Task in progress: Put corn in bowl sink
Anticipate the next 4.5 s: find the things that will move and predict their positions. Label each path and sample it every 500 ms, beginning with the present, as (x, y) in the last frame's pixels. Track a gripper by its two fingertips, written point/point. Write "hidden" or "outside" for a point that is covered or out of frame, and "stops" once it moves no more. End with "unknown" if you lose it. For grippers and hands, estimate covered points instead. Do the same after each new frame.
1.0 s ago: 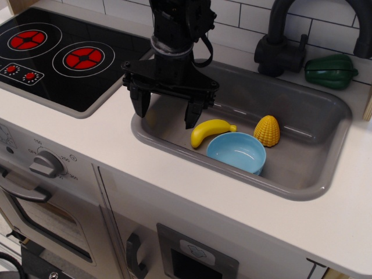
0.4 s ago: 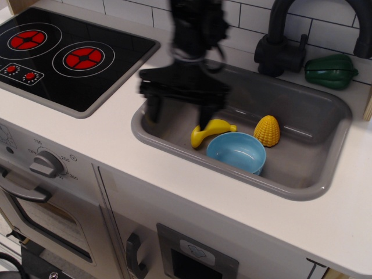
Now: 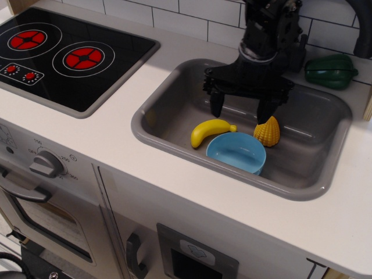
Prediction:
yellow toy corn: (267, 131) (267, 131) (266, 131) (266, 131) (270, 123) (269, 116) (242, 129) (231, 141) (230, 153) (231, 160)
black robot gripper: (216, 117)/(261, 124) (226, 121)/(268, 129) (235, 126)/(275, 133) (245, 130)/(282, 137) (252, 122)/(287, 127) (253, 115)/(285, 118) (227, 128)/(260, 133) (215, 136)/(252, 142) (214, 140)/(256, 148) (216, 144)/(262, 152)

